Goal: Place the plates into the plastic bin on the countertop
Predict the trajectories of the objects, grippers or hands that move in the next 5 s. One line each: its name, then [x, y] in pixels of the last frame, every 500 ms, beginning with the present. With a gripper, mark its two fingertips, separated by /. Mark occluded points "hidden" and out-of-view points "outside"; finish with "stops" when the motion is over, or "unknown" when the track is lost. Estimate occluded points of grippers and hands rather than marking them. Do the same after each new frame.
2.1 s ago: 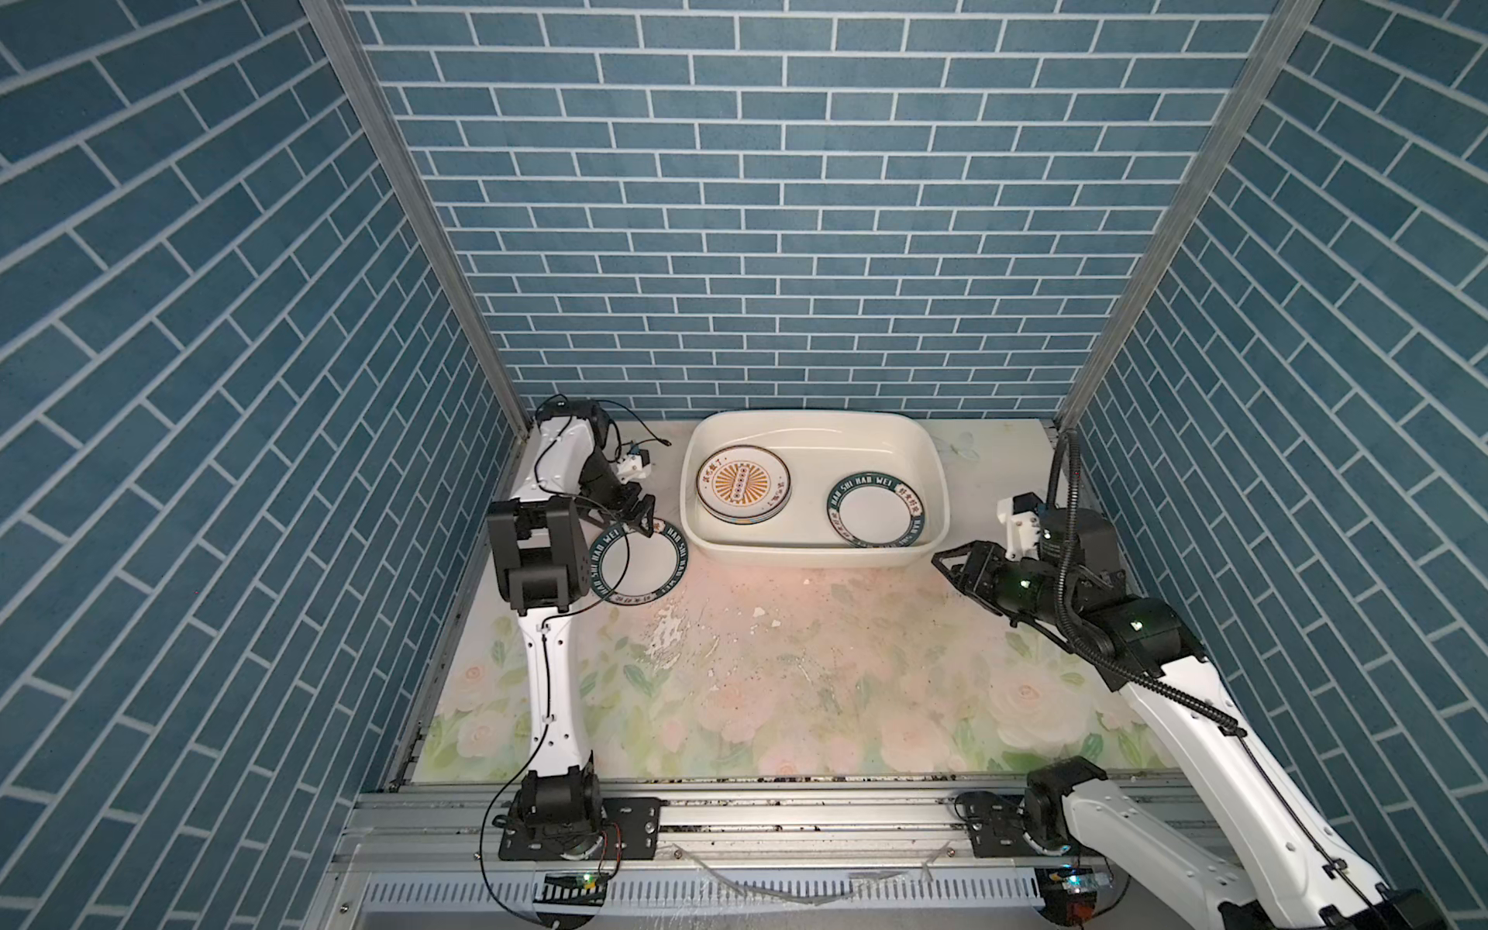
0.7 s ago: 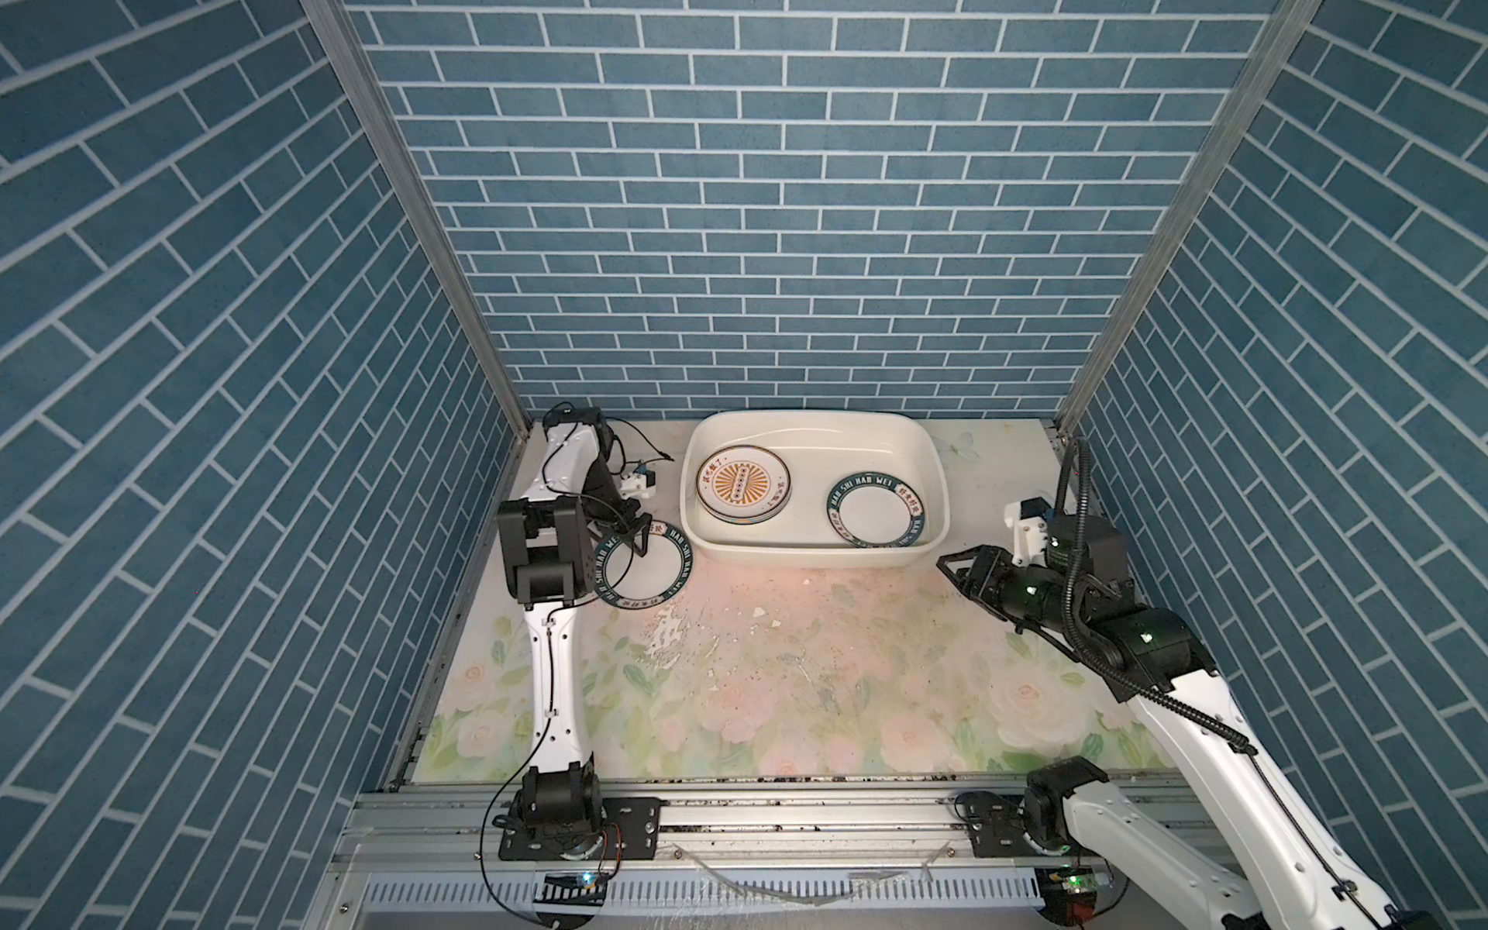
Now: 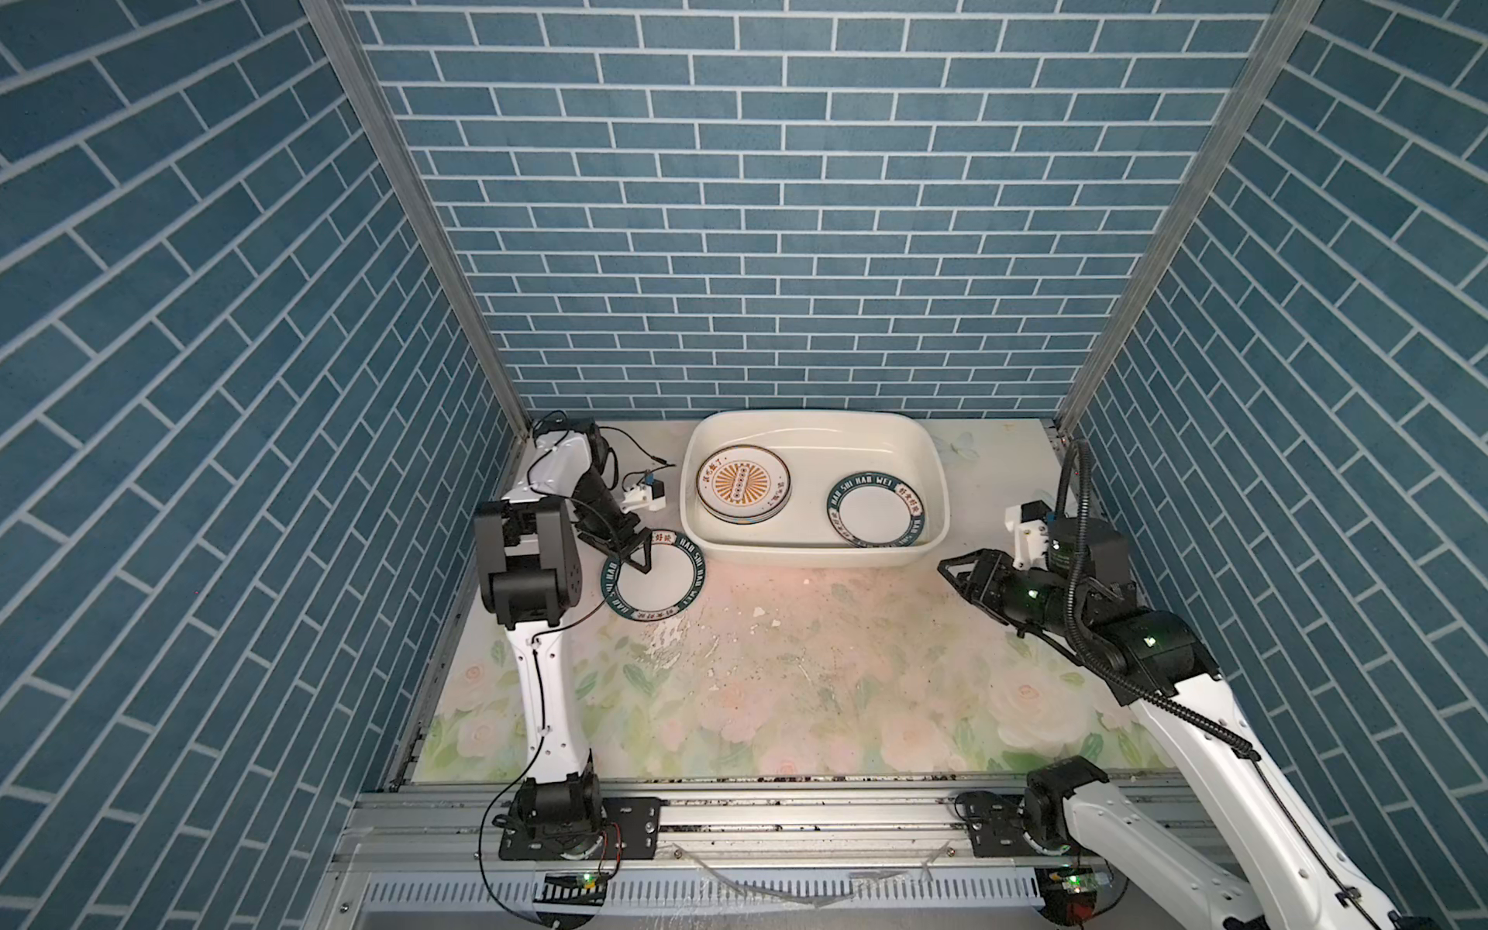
white plate with green lettered rim: [653, 574] [653, 574] [654, 575] [655, 576] [662, 585] [667, 591] [667, 591] [667, 591] [667, 591] [677, 602] [698, 614]
robot's left gripper: [618, 558]/[647, 572] [614, 543]/[645, 560] [613, 529]/[647, 543] [616, 552]/[646, 564] [620, 567]/[647, 580] [628, 577]/[653, 594] [615, 551]/[649, 565] [621, 558]/[652, 572] [627, 571]/[655, 586] [633, 588]/[657, 604] [643, 609]/[664, 627]
robot's right gripper: [940, 566]/[955, 577] [938, 567]/[953, 578] [939, 568]/[954, 579] [938, 569]/[953, 580] [935, 571]/[950, 581] [907, 580]/[923, 588] [849, 594]/[866, 599] [777, 623]/[796, 627] [752, 619]/[771, 626] [744, 623]/[763, 630] [736, 629]/[755, 636]

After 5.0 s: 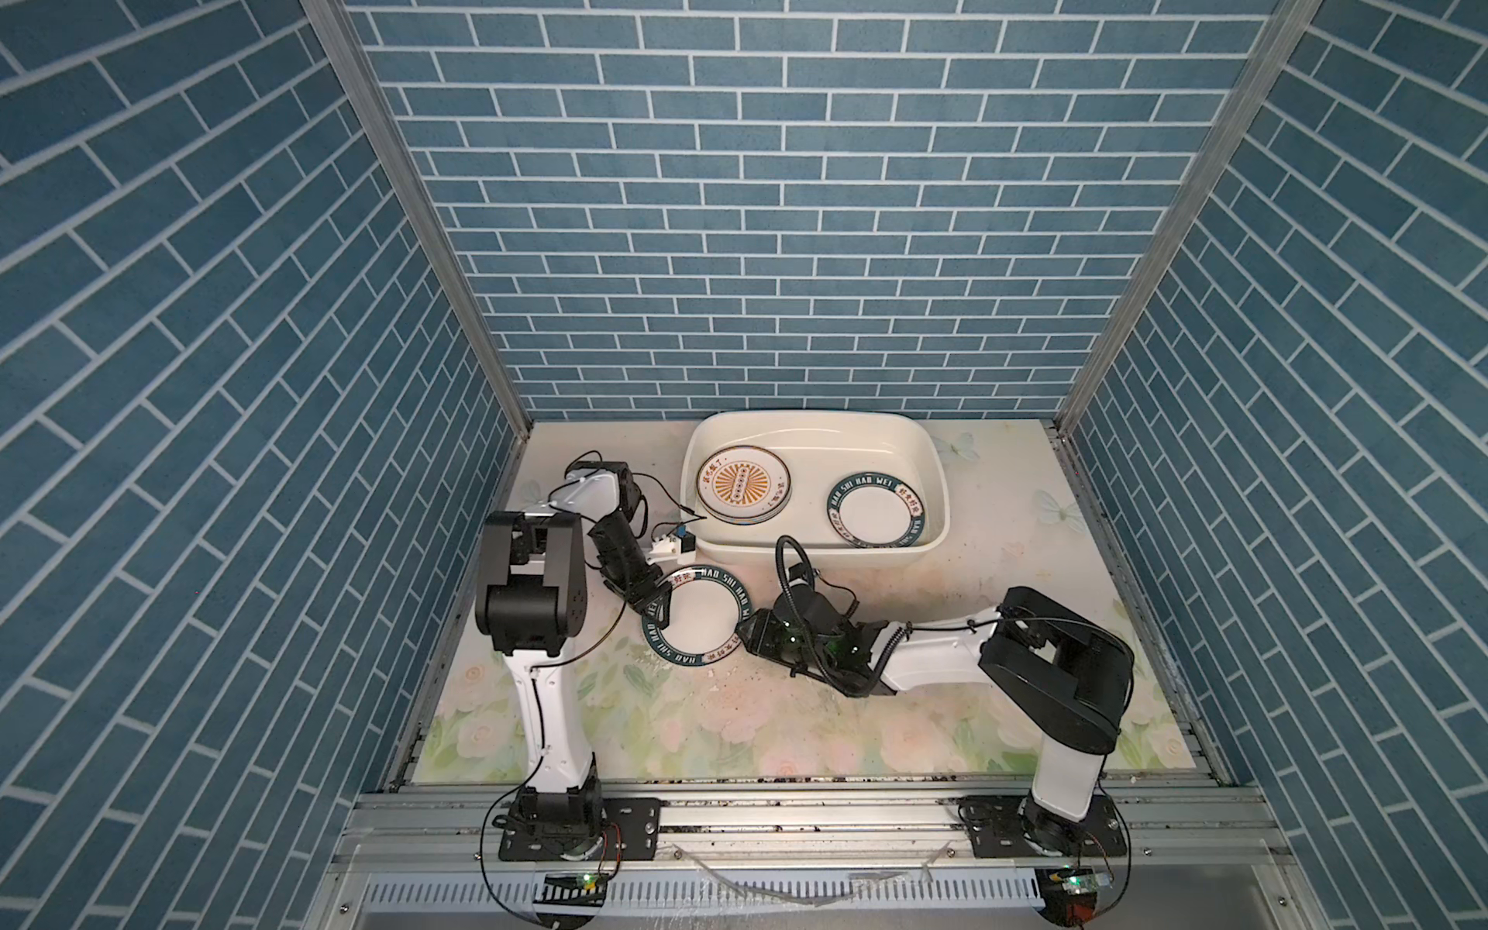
white plate with green lettered rim: [698, 614] [702, 616] [702, 612] [700, 615] [692, 614] [703, 567] [753, 507] [804, 508] [855, 509] [874, 509] [879, 509]
robot's left gripper: [643, 610]/[664, 627] [644, 618]/[665, 636] [644, 627]/[664, 645] [639, 628]/[660, 649] [606, 592]/[632, 612] [602, 514]/[636, 534] [632, 476]/[667, 497] [665, 485]/[699, 505] stops
robot's right gripper: [736, 629]/[755, 636] [734, 630]/[746, 635] [738, 628]/[743, 631] [739, 625]/[740, 626] [734, 627]/[735, 627] [744, 561]/[745, 561] [814, 501]/[815, 502] [880, 488]/[881, 489] [898, 512]/[899, 513] [909, 516]/[911, 517] [913, 515]/[915, 515]

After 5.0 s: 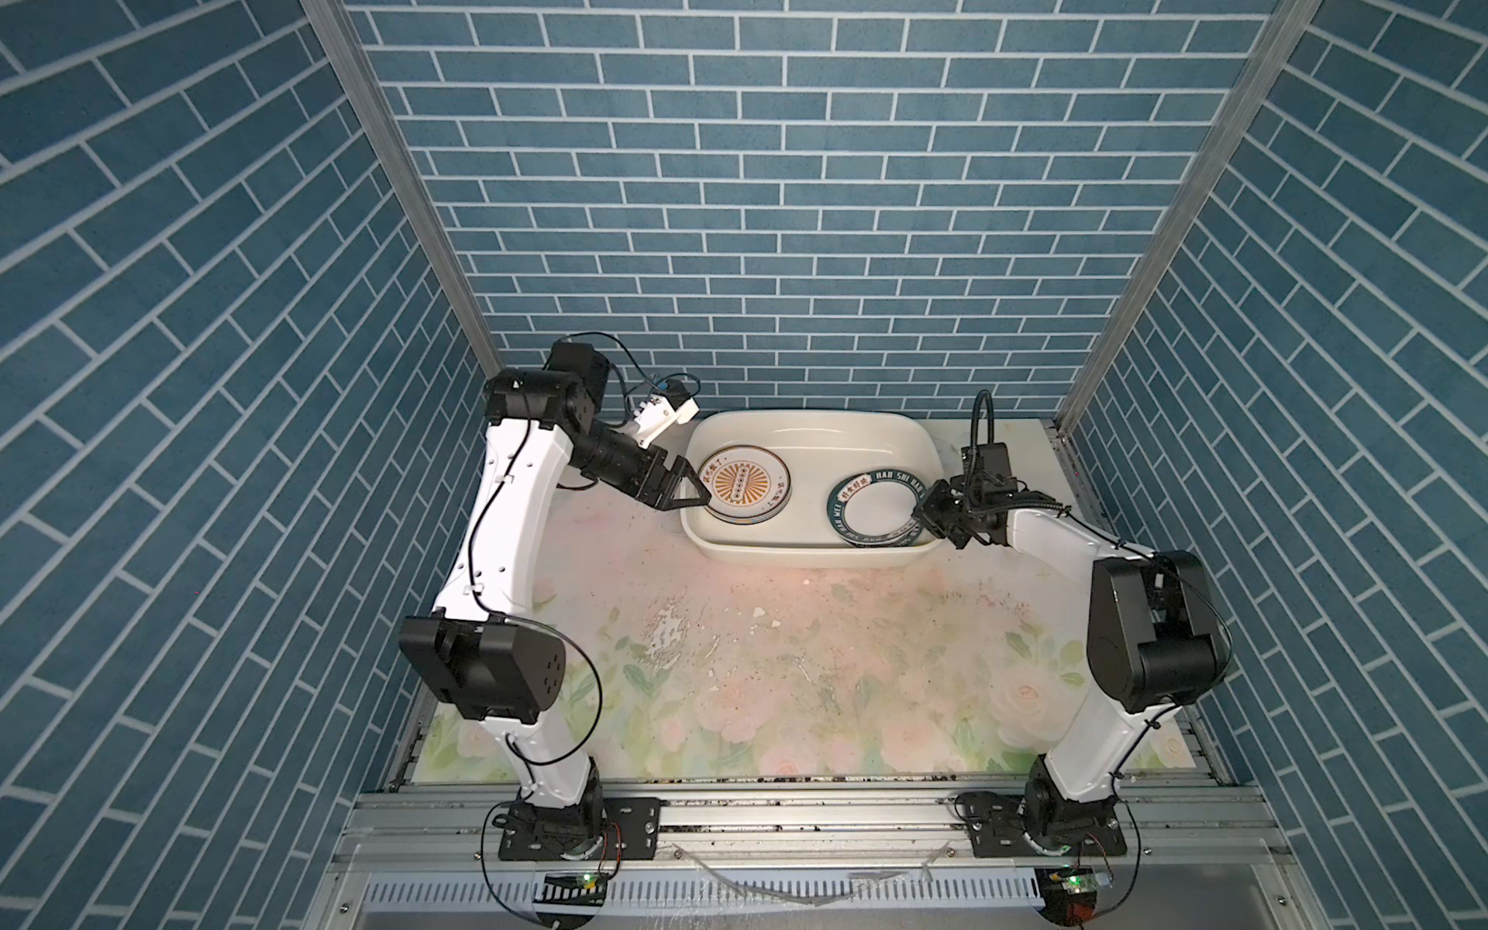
robot's left gripper: [674, 485]/[708, 500] [677, 486]/[710, 500] [680, 486]/[712, 499] [681, 485]/[712, 499] [682, 485]/[714, 498] [684, 485]/[715, 497] [685, 486]/[716, 498] [667, 493]/[708, 509] [629, 491]/[684, 508] [585, 515]/[646, 522] [579, 544]/[637, 545]
robot's right gripper: [913, 515]/[915, 515] [915, 515]/[917, 517] [914, 514]/[920, 521] [914, 513]/[923, 523] [915, 513]/[926, 524] [914, 511]/[928, 523] [913, 508]/[927, 521] [915, 464]/[929, 475] [928, 421]/[968, 435] [998, 500]/[1058, 512] [1015, 565]/[1075, 581]

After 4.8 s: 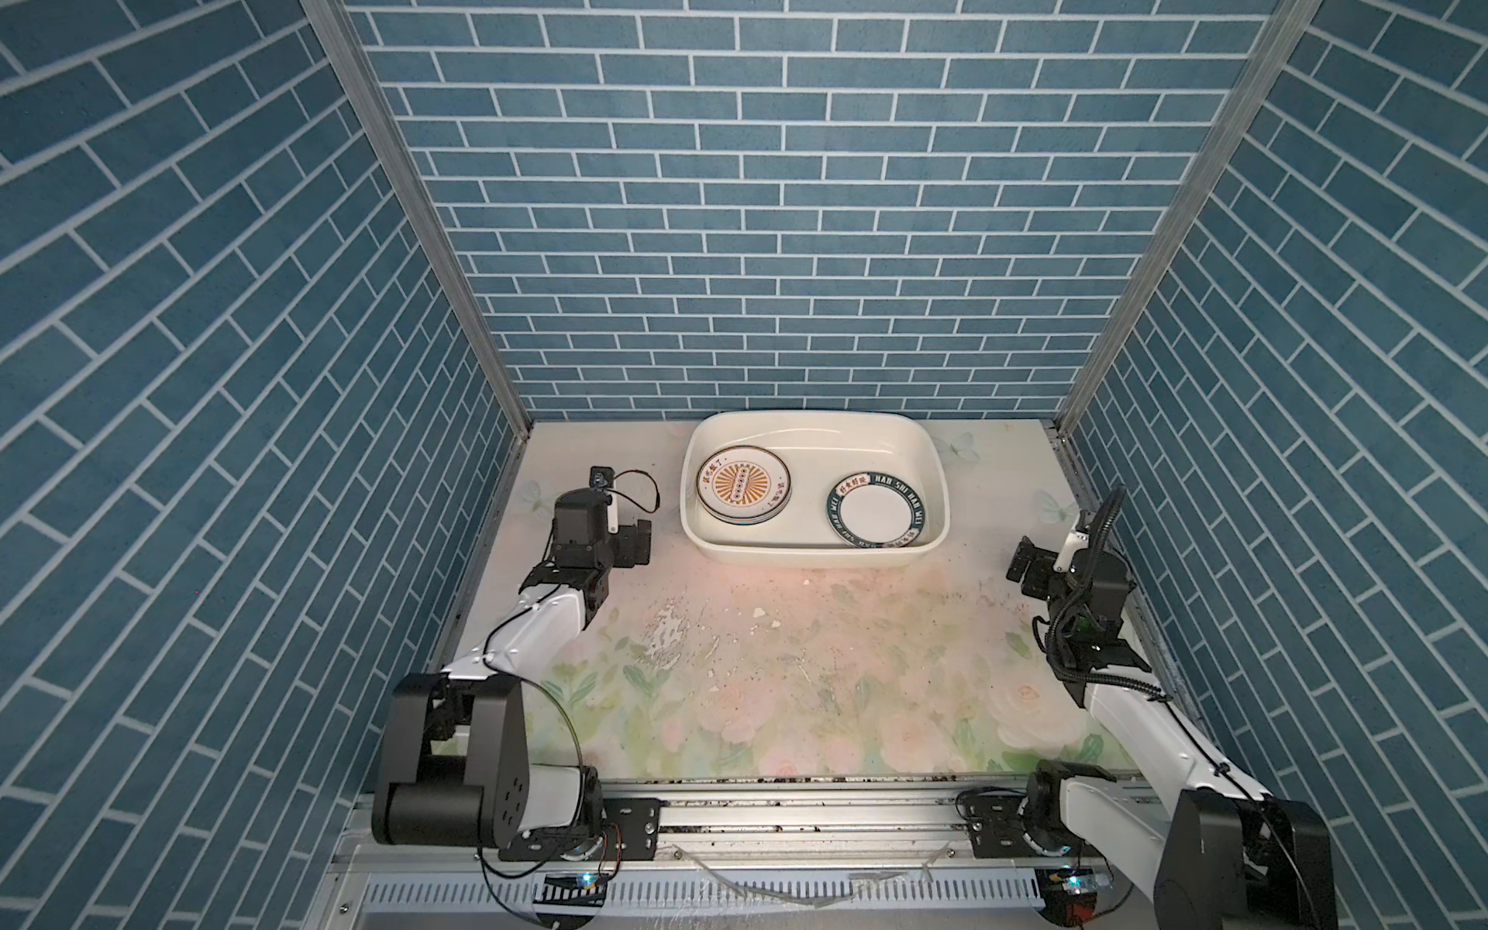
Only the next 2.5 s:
robot's left gripper: [580, 523]/[639, 526] [573, 540]/[631, 539] [583, 554]/[640, 555] [585, 547]/[641, 549] [591, 558]/[647, 563] unknown
robot's right gripper: [1025, 540]/[1087, 556] [1014, 561]/[1071, 576] [1002, 542]/[1056, 553] stops

